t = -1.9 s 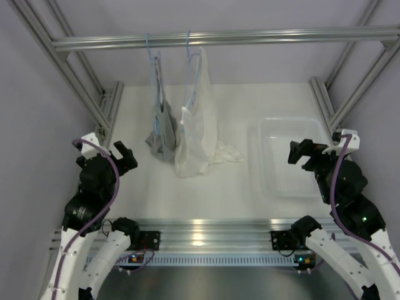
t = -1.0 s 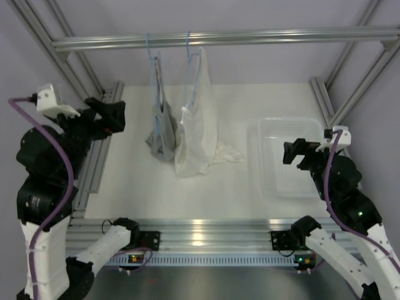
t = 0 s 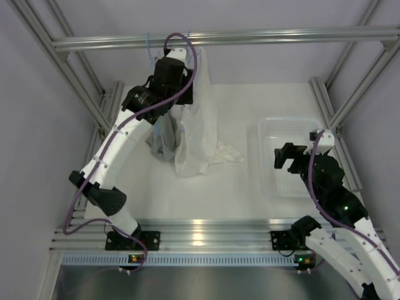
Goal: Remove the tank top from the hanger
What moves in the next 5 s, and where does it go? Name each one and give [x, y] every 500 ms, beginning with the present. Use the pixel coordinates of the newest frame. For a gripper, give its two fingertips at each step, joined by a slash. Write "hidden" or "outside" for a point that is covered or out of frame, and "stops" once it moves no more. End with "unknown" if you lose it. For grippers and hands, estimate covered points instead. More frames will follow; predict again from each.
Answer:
white tank top: [201, 131] [201, 130] [201, 129] [199, 125] [198, 130] [198, 134] [196, 147] [194, 156] [194, 156] [193, 159] [190, 163]
light blue hanger: [190, 81] [190, 80] [190, 79] [186, 76] [184, 89] [182, 105] [182, 124] [183, 134] [184, 134] [184, 131] [184, 117]
robot's left gripper: [177, 93]/[190, 94] [184, 89]/[184, 89] [186, 88]/[186, 88] [183, 83]/[183, 83] [180, 95]/[180, 95] [175, 115]/[175, 115] [171, 139]/[171, 139] [174, 148]/[175, 148] [175, 149]/[175, 149] [172, 145]/[172, 145] [172, 132]/[172, 132]
robot's right gripper: [276, 149]/[301, 150] [270, 152]/[295, 152] [269, 152]/[293, 152] [269, 152]/[294, 152] [270, 152]/[294, 152] [259, 149]/[282, 147] [236, 136]/[255, 127] [216, 124]/[231, 115] [229, 110]/[230, 110] [236, 95]/[237, 95] [216, 129]/[232, 125]

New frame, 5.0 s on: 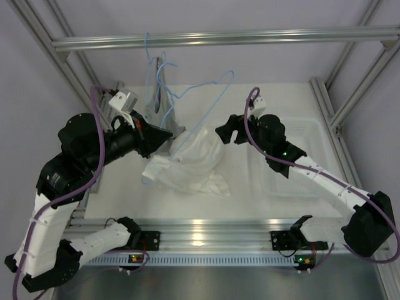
white tank top: [190, 164] [191, 166] [191, 166] [191, 167] [189, 169] [189, 173] [190, 176] stops
light blue hanger: [184, 116] [194, 98] [205, 89] [202, 87] [202, 78] [199, 66] [184, 77] [177, 97] [186, 94] [189, 81] [195, 80]
robot's left gripper: [172, 132]/[172, 132] [187, 109]/[188, 109] [198, 104]/[198, 104] [191, 97]/[191, 97] [194, 114]/[194, 114] [189, 98]/[189, 98] [176, 91]/[176, 91] [161, 127]/[161, 127] [186, 106]/[186, 106] [181, 92]/[182, 92] [192, 89]/[192, 89]
robot's right gripper: [216, 129]/[232, 125] [201, 173]/[210, 154] [185, 156]/[188, 149] [182, 172]/[185, 160] [190, 164]/[201, 148] [181, 158]/[184, 153] [192, 173]/[205, 156] [228, 158]/[250, 147] [235, 154]/[258, 144] stops

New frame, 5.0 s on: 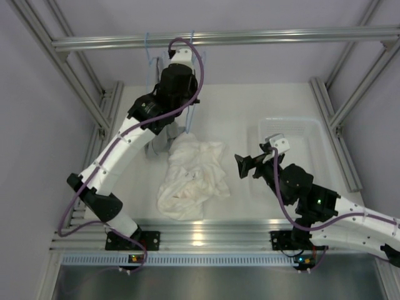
white tank top: [191, 178] [191, 178] [191, 178] [191, 178] [191, 178] [191, 178] [190, 178] [193, 185] [220, 153] [259, 138] [302, 136]
robot's left gripper: [192, 89]/[192, 89] [194, 91]/[195, 91] [176, 101]/[202, 100] [155, 124]/[180, 125] [134, 149]/[158, 155] [136, 157]/[160, 163] [135, 157]/[159, 164] [135, 157]/[159, 165] [133, 157]/[156, 164] [122, 159]/[147, 165] [119, 159]/[143, 164]
robot's right gripper: [236, 154]/[260, 144] [233, 154]/[256, 145] [228, 157]/[248, 149] [217, 166]/[232, 159] [206, 155]/[222, 148] [205, 162]/[222, 152] [191, 177]/[208, 165] [204, 178]/[206, 177] [230, 132]/[232, 131] [293, 110]/[295, 110] [317, 111]/[319, 111]

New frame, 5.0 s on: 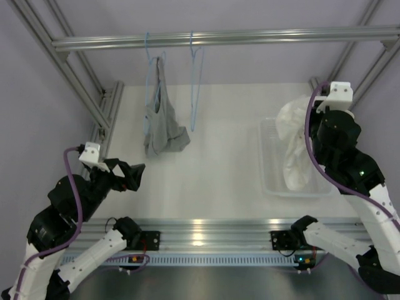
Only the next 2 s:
white tank top: [305, 136] [294, 154] [290, 162] stops
robot's left gripper: [119, 159]/[143, 164] [114, 162]/[139, 167] [110, 161]/[136, 163] [95, 163]/[122, 154] [102, 162]/[128, 153]
robot's right gripper: [317, 111]/[319, 111] [307, 131]/[309, 131] [286, 137]/[303, 138] [294, 120]/[324, 123] [323, 144]/[358, 147]

